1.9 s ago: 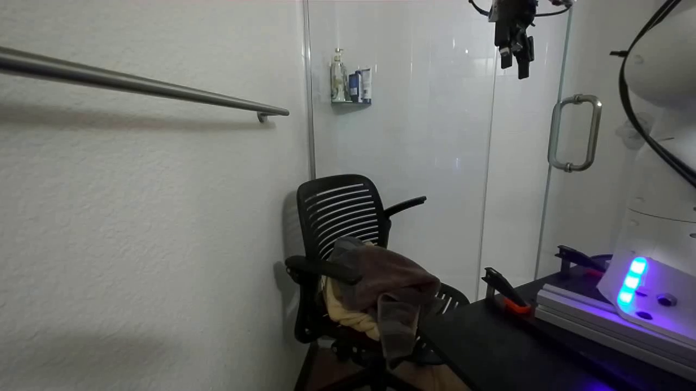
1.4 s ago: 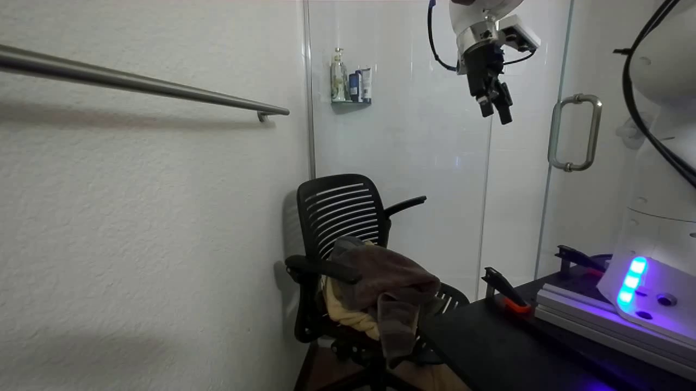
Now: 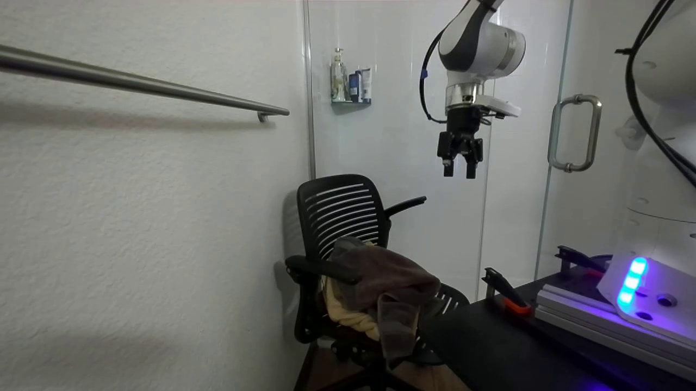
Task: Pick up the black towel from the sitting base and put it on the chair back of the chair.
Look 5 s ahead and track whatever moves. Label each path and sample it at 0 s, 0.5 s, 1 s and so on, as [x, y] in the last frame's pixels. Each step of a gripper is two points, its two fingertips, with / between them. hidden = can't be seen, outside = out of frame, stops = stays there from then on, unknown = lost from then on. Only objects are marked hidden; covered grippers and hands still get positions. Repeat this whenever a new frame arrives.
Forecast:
gripper: [469, 177]/[450, 176] [453, 193]/[445, 196] [453, 182]/[451, 187] [428, 186]/[428, 190] [360, 207]/[361, 209] [349, 215]/[349, 215] [349, 231]/[340, 232] [383, 259]/[364, 264] [454, 251]/[437, 267] [449, 230]/[435, 247] [432, 230]/[418, 245]

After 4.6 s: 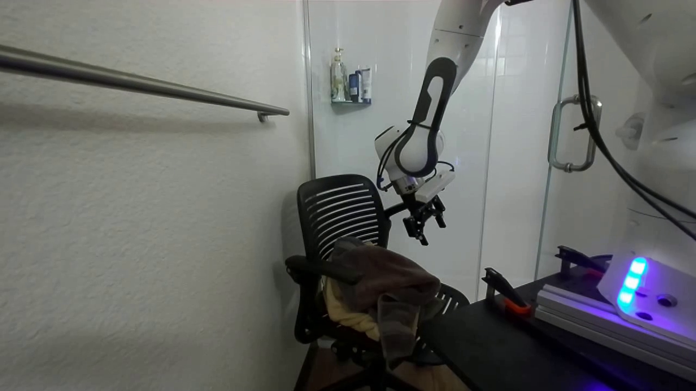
dark towel: [388, 286] [388, 286] [388, 286] [388, 286] [388, 286] [387, 287] [387, 288] [386, 288] [386, 282] [392, 254] [393, 196]
gripper: [441, 228]/[426, 244] [427, 232]/[414, 247] [406, 239]/[400, 254] [395, 241]/[389, 255] [404, 232]/[396, 246] [406, 239]/[397, 253] [400, 260]/[394, 273] [389, 261]/[387, 266] [387, 251]/[387, 252] [388, 194]/[388, 195] [391, 131]/[391, 132]

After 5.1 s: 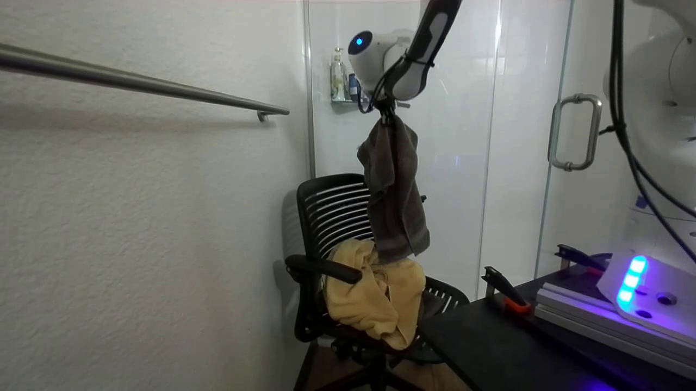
dark towel: [393, 188] [395, 147] [378, 134] [360, 122] [343, 111] [341, 117] [339, 124] [337, 119] [334, 115] [330, 153] [339, 187]
gripper: [392, 124]/[391, 125] [393, 73]/[392, 75] [378, 45]/[378, 47] [355, 36]/[355, 37] [332, 35]/[332, 37] [331, 34]/[331, 36] [331, 50]/[331, 51] [332, 43]/[332, 44] [325, 38]/[326, 39] [315, 79]/[316, 80] [341, 129]/[342, 130]

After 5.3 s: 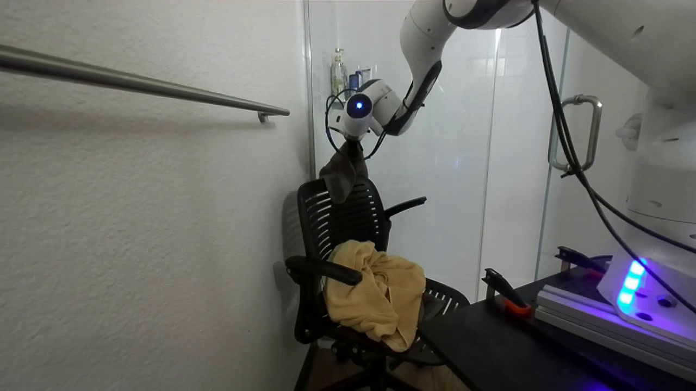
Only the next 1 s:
gripper: [349, 145]/[350, 146] [358, 175]/[358, 176] [367, 158]/[368, 159]

